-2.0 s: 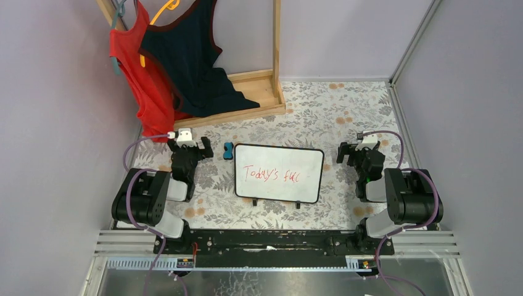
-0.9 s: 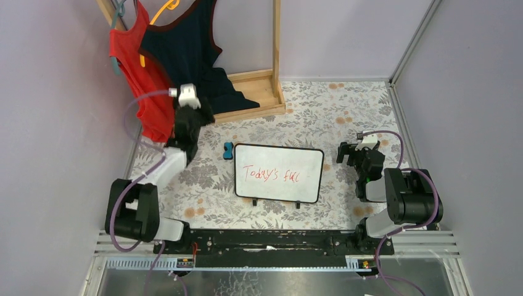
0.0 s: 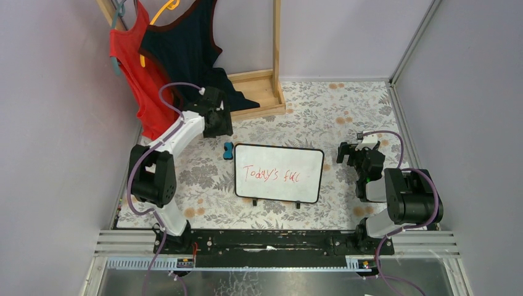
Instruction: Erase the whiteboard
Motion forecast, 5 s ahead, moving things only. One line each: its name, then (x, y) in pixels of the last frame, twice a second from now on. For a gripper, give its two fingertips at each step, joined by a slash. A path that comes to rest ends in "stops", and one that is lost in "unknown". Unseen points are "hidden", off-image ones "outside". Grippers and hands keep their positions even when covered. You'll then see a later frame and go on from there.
blue eraser: (228, 150) (228, 150) (228, 150) (228, 150) (227, 150) (223, 148) (214, 144) (212, 150) (217, 155) (232, 160) (242, 162)
robot's left gripper: (216, 135)/(229, 133) (220, 148)/(232, 147) (221, 150)/(232, 149) (221, 150)/(231, 150) (225, 150)/(228, 149) (222, 143)/(224, 142) (212, 144)/(214, 144) (212, 150)/(213, 150) (214, 155)/(216, 155) (232, 162)/(234, 163) (242, 164)/(244, 164)
robot's right gripper: (340, 146)/(361, 145) (340, 146)/(361, 145) (340, 146)/(361, 145) (340, 146)/(361, 145) (340, 146)/(361, 145) (340, 146)/(361, 145) (340, 146)/(361, 145) (349, 146)/(351, 146) (348, 104)/(348, 104) (335, 126)/(335, 126) (334, 129)/(334, 129)

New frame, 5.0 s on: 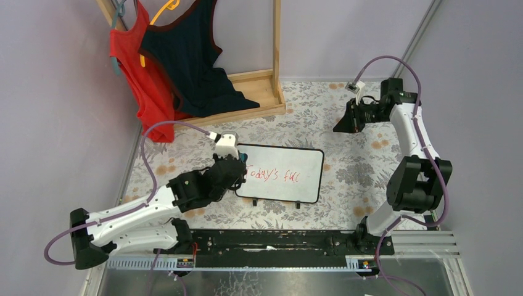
blue eraser: (242, 162) (249, 167) (252, 168) (248, 169) stops
robot's left gripper: (242, 164)/(244, 164) (250, 171)/(251, 171) (251, 173)/(253, 173) (249, 174)/(251, 174) stops
robot's right gripper: (334, 129)/(334, 128) (330, 146)/(332, 142) (324, 155)/(324, 150) (320, 158)/(320, 153) (319, 157)/(319, 153) (315, 160)/(315, 155) (313, 162)/(312, 158) (308, 163)/(308, 159) stops

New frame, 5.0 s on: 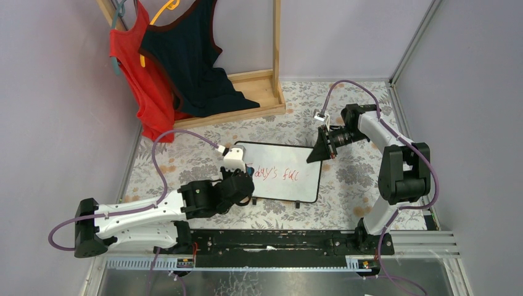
robot's left gripper: (249, 177)/(251, 178) (247, 175)/(249, 176) (253, 174)/(255, 174) (261, 173)/(263, 173) (247, 170)/(249, 170) (247, 171)/(249, 171) (266, 171)/(268, 172) (268, 173)/(270, 173) (242, 173)/(244, 173) (250, 174)/(252, 175) (274, 176)/(276, 177)

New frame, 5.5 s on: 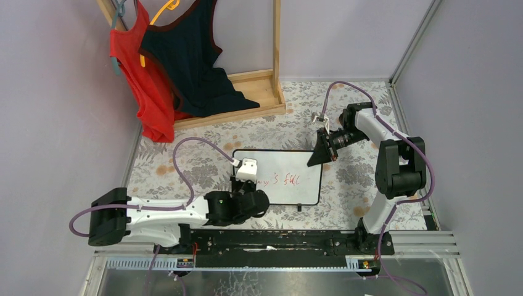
robot's left gripper: (249, 179)/(251, 179) (251, 180)/(253, 180) (275, 179)/(276, 180) (257, 182)/(259, 183) (244, 184)/(245, 184) (253, 183)/(255, 183) (281, 181)/(283, 182) (263, 179)/(264, 179) (271, 178)/(273, 178) (303, 174)/(305, 175) (286, 170)/(288, 171)

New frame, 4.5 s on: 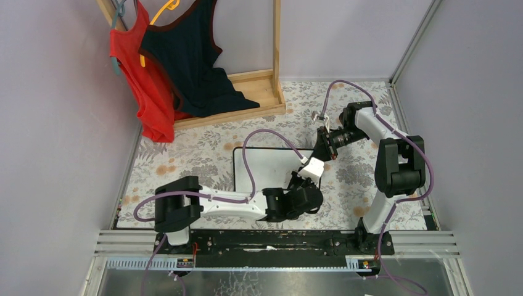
robot's left gripper: (304, 174)/(305, 175) (284, 170)/(286, 170) (266, 168)/(268, 168) (289, 173)/(291, 173) (298, 176)/(300, 177) (266, 178)/(268, 178) (281, 178)/(282, 179) (306, 180)/(307, 181) (275, 178)/(276, 178) (271, 173)/(273, 173) (290, 172)/(292, 173)

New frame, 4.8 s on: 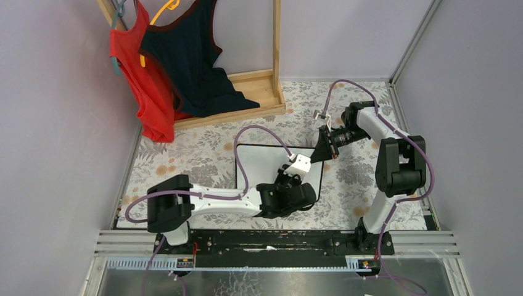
blue eraser: hidden hidden hidden hidden hidden (205, 143) (208, 145) (211, 151) (214, 156) (216, 159) (217, 159)
robot's left gripper: (285, 173)/(287, 173) (284, 167)/(286, 168) (258, 156)/(260, 156) (224, 153)/(226, 153) (209, 144)/(211, 144) (202, 137)/(203, 136) (209, 140)/(211, 140) (212, 150)/(214, 150) (213, 156)/(216, 156) (212, 159)/(220, 158) (208, 152)/(218, 149)

